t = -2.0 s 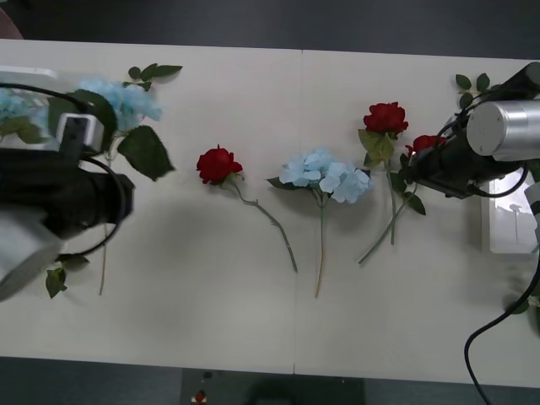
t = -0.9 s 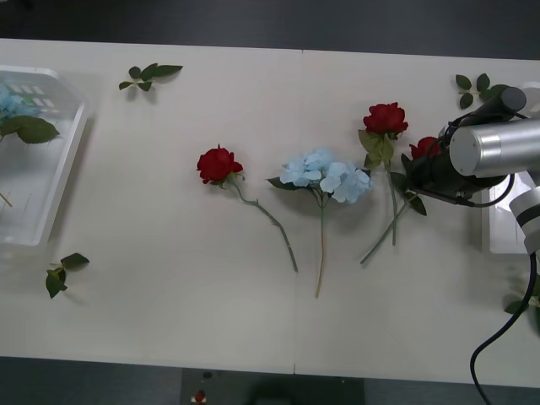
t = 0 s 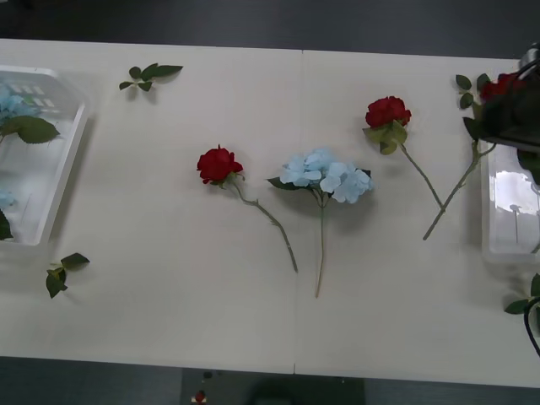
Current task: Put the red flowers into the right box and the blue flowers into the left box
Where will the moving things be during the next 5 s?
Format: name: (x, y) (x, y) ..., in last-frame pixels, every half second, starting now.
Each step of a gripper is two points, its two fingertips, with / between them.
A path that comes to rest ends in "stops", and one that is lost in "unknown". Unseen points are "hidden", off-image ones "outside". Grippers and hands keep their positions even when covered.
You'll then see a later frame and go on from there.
red rose with dark leaves: (479, 139) (504, 153) (528, 166) (533, 171) (532, 170) (532, 170) (532, 170) (532, 170) (532, 170) hidden hidden
red rose with light leaves: (398, 142) (396, 149) (393, 156) stops
red rose with bare stem: (241, 195) (241, 195) (241, 195) (241, 195) (241, 195) (241, 195) (241, 195) (241, 195) (241, 195) (237, 197) (225, 190)
left gripper: outside outside (208, 202)/(187, 211) (228, 205)/(205, 214) (240, 197)/(216, 211) (250, 189)/(226, 206) (253, 187)/(230, 204) (253, 188)/(231, 205) (251, 191)/(231, 205) (247, 194)/(234, 203) (235, 186)/(229, 189)
right gripper: (477, 132)/(483, 135) outside outside outside outside (505, 129)/(523, 127) (420, 127)/(440, 127) (395, 144)/(416, 142) (388, 159)/(410, 157) (384, 168)/(407, 165) (376, 172)/(403, 170)

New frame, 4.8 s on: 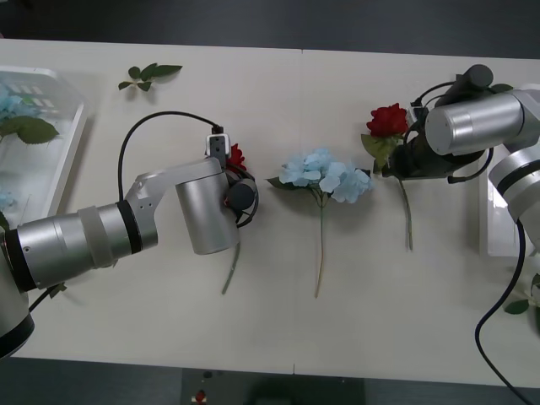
red rose with light leaves: (392, 157) (392, 157) (392, 150) (392, 143) (474, 92) hidden hidden (531, 207) stops
red rose with bare stem: (231, 201) (216, 173) (227, 126) (239, 78) (302, 82) (378, 88) (385, 82) (378, 76) stops
left gripper: (242, 198)/(236, 201) (224, 169)/(218, 171) (230, 110)/(225, 114) (235, 52)/(232, 57) (309, 51)/(304, 56) (389, 55)/(385, 60) (394, 49)/(391, 55) (384, 42)/(382, 49) stops
right gripper: (382, 171)/(405, 169) (368, 174)/(400, 171) (379, 165)/(399, 163) (389, 156)/(398, 155) (469, 103)/(477, 103) outside outside outside outside (511, 101)/(532, 100) (475, 95)/(486, 100)

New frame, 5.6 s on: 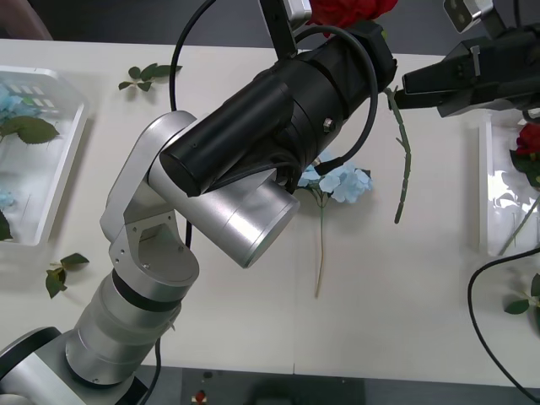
red rose with bare stem: (376, 74) (376, 74) (374, 76) (403, 78) (426, 80) hidden hidden hidden hidden hidden hidden
left gripper: (381, 40)/(380, 47) (381, 40)/(380, 47) (381, 40)/(380, 47) (399, 29)/(379, 52) (392, 32)/(360, 65) (290, 91)/(270, 111) (201, 134)/(191, 135) (216, 158)/(198, 134) (233, 172)/(211, 132) (245, 171)/(224, 128) (245, 171)/(224, 128)
right gripper: (403, 83)/(394, 100) (390, 92)/(383, 100) (389, 94)/(385, 96) (420, 94)/(417, 96) (445, 94)/(442, 96) outside outside outside outside (465, 165)/(475, 164) (359, 196)/(374, 193)

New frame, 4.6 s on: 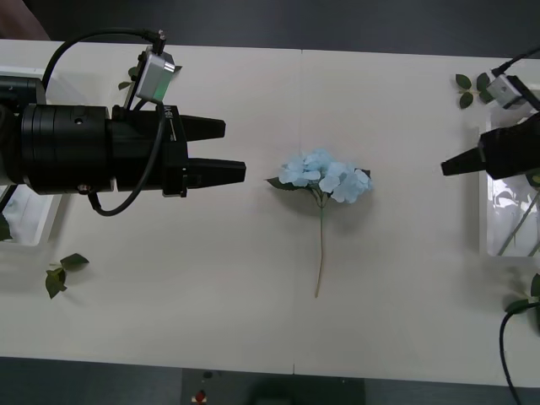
right gripper: (442, 169)/(452, 167) (338, 203)/(354, 199) (302, 226)/(325, 221) (298, 231)/(324, 226) (298, 235)/(322, 230) (308, 232)/(319, 228) (309, 224)/(319, 222) (305, 221)/(321, 219) (296, 231)/(320, 227) (289, 232)/(319, 228) (303, 228)/(316, 226)

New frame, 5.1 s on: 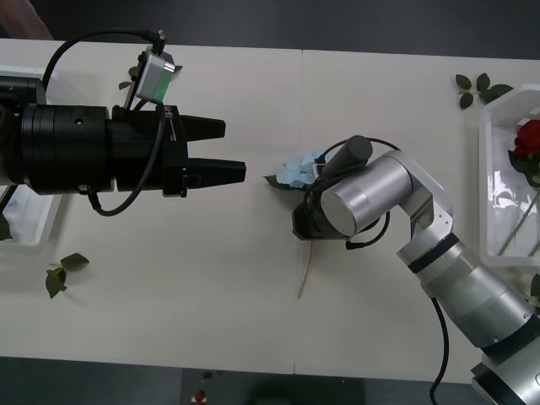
blue hydrangea: (316, 201) (315, 165) (335, 89) (331, 44) (274, 17) (268, 13) (268, 13) (268, 12) (267, 10) (234, 8) (88, 6)
left gripper: (245, 171)/(224, 128) (245, 171)/(224, 128) (245, 171)/(224, 128) (245, 171)/(224, 128) (245, 171)/(224, 128) (237, 162)/(223, 124) (257, 151)/(246, 128) (272, 140)/(265, 131) (268, 135)/(265, 131) (235, 127)/(232, 123) (154, 103)/(152, 100)
right gripper: (307, 228)/(316, 226) (313, 200)/(319, 199) (331, 137)/(334, 138) (315, 84)/(318, 87) (262, 39)/(265, 42) (256, 33)/(259, 37) (256, 33)/(259, 37) (256, 33)/(259, 37) (255, 30)/(259, 38) (252, 24)/(259, 41) (263, 29)/(271, 44)

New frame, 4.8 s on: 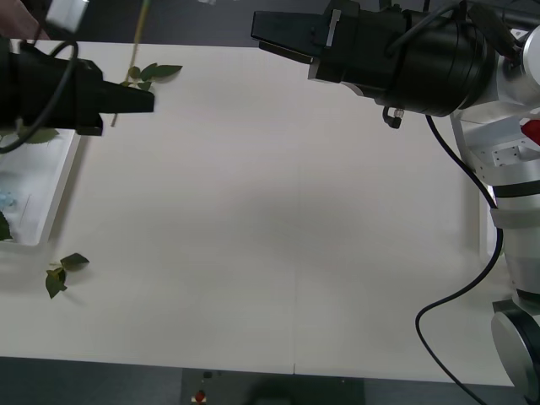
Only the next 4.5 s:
blue hydrangea: (145, 8) (3, 3) hidden hidden hidden (17, 160) (15, 159) (14, 159) hidden hidden
left gripper: (154, 103)/(152, 100) outside outside outside outside outside outside (63, 170)/(42, 135) (131, 168)/(111, 130) (198, 166)/(181, 124)
right gripper: (252, 24)/(259, 41) (279, 35)/(289, 47) (336, 83)/(348, 71) (404, 116)/(407, 87) (471, 148)/(466, 102) (526, 175)/(514, 115) stops

